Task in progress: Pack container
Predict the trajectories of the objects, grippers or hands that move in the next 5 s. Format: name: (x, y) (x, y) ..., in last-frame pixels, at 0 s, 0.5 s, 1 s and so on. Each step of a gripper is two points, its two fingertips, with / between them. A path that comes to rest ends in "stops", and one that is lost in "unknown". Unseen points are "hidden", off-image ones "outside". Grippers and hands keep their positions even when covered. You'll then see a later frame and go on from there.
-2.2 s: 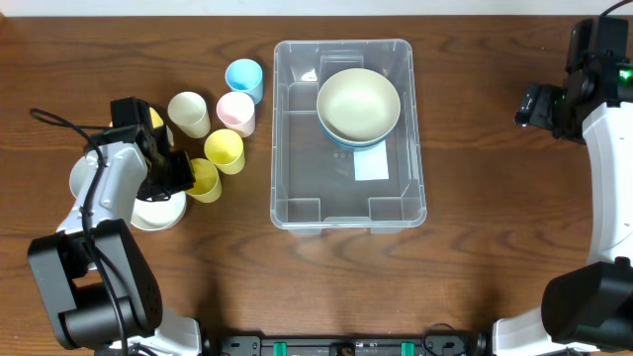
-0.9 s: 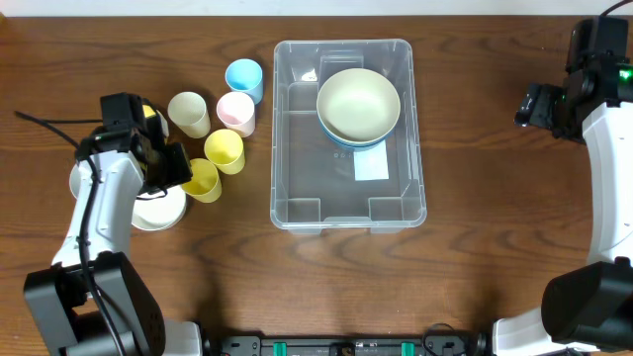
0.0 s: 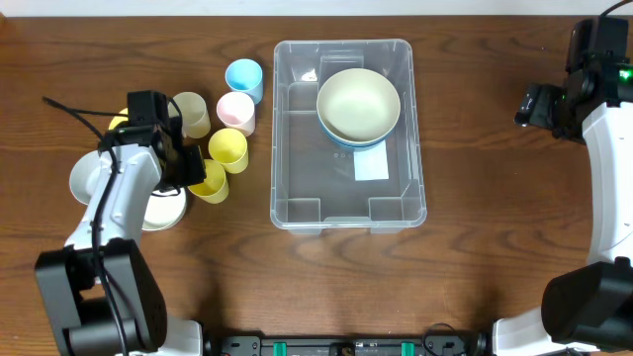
yellow cup: (209, 181) (210, 182) (201, 173) (217, 148) (303, 149) (349, 154) (361, 160) (372, 167) (378, 172) stops
robot's left gripper: (184, 177)/(199, 173) (189, 186)/(190, 186) (175, 177)/(176, 177) (192, 147)/(193, 147) (291, 152)/(292, 152) (333, 144)/(334, 144) (350, 157)/(351, 157) (361, 164)/(362, 164) (363, 164)/(364, 165) (363, 165)/(364, 165) (359, 170)/(363, 172)

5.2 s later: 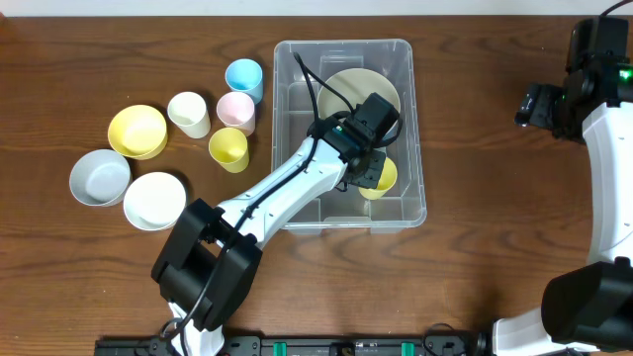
robot's left gripper: (354, 169)/(367, 173) (353, 165)/(366, 170) (291, 127)/(306, 128) (172, 123)/(198, 110) (196, 159)/(218, 146) (204, 161)/(218, 152) (217, 157)/(235, 147) (222, 166)/(233, 160) (216, 159)/(219, 158) stops

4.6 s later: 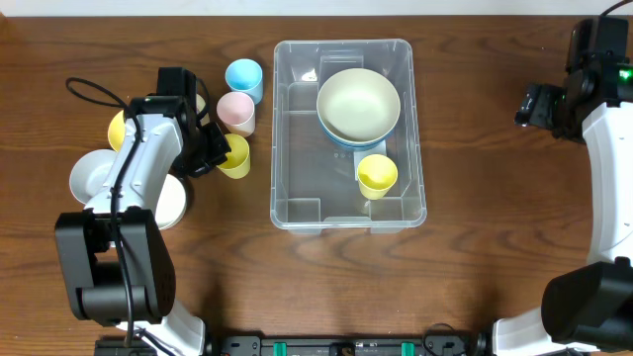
yellow cup: (231, 155) (231, 155) (234, 157) (236, 160) (234, 165) (270, 144) (353, 165) (374, 170) (372, 165) (374, 169) (376, 173)
robot's left gripper: (213, 164)/(222, 160) (214, 162)/(221, 158) (215, 166)/(222, 162) (218, 163)/(219, 163) (216, 173)/(217, 173) (239, 139)/(240, 139) (349, 160)/(350, 160) (361, 163)/(362, 163) (355, 155)/(356, 156) (345, 151)/(362, 158) (323, 141)/(343, 147)

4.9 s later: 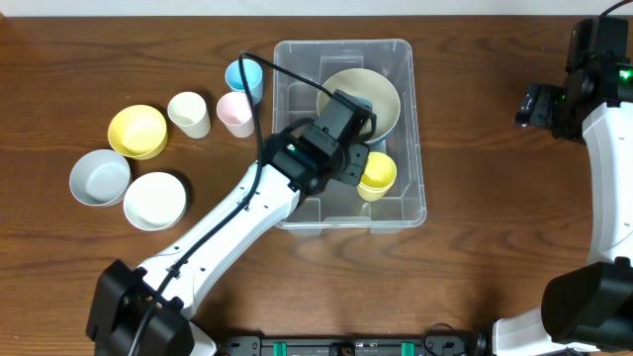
cream cup: (189, 115) (189, 115) (189, 115) (189, 115) (189, 115) (189, 115) (190, 114) (194, 112) (195, 114) (191, 116) (209, 126)
robot's left gripper: (338, 148)/(358, 155) (183, 126)/(205, 120) (141, 143)/(170, 125) (138, 139)/(173, 117) (151, 134)/(179, 109) (164, 134)/(184, 114) (179, 126)/(191, 115) (182, 124)/(189, 117) (177, 124)/(178, 123) (171, 125)/(172, 125) (156, 108)/(157, 108)

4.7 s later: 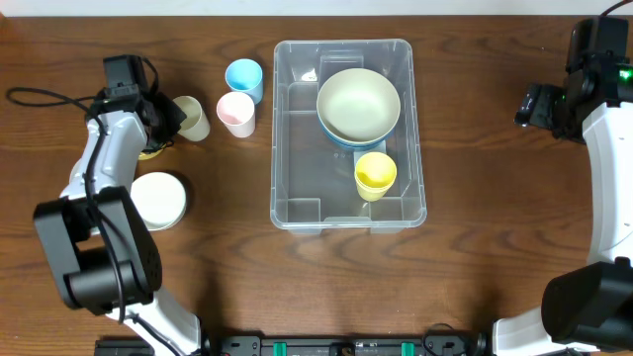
cream cup: (189, 118) (223, 131) (257, 144) (315, 177) (338, 190) (336, 190) (336, 194) (322, 191) (316, 180) (315, 176) (312, 189)
robot's left gripper: (169, 123)/(170, 122) (153, 111)/(154, 111) (233, 149)/(234, 148) (294, 174)/(295, 174) (318, 184)/(319, 184) (317, 185)/(318, 185) (319, 187)/(320, 187) (315, 183)/(327, 184) (307, 177)/(319, 178) (303, 152)/(316, 154) (289, 160)/(303, 163)

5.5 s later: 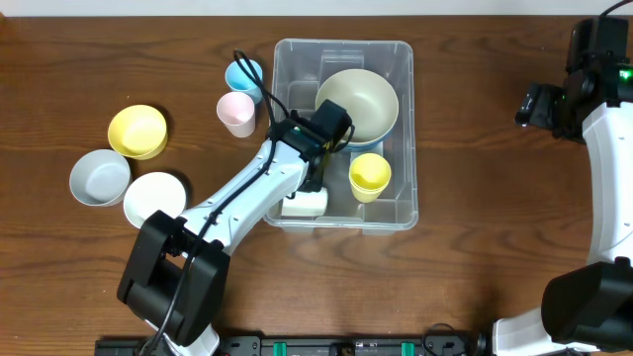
yellow cup: (369, 180) (367, 180) (368, 181) (368, 181) (367, 181) (366, 181) (366, 181) (366, 181) (366, 181) (366, 181) (354, 182)
yellow cup: (369, 175) (367, 175) (368, 176) (368, 176) (367, 177) (366, 177) (366, 177) (366, 177) (366, 177) (366, 177) (354, 178)
cream cup: (305, 201) (303, 204) (304, 205) (304, 206) (303, 205) (302, 204) hidden hidden hidden (309, 153) (301, 153)
robot's left gripper: (279, 175)/(294, 178) (285, 188)/(301, 190) (290, 192)/(306, 193) (284, 196)/(301, 195) (282, 197)/(299, 195) (277, 202)/(293, 199) (283, 203)/(298, 200) (291, 188)/(307, 187) (288, 162)/(303, 163) (288, 137)/(304, 140) (271, 129)/(299, 136)

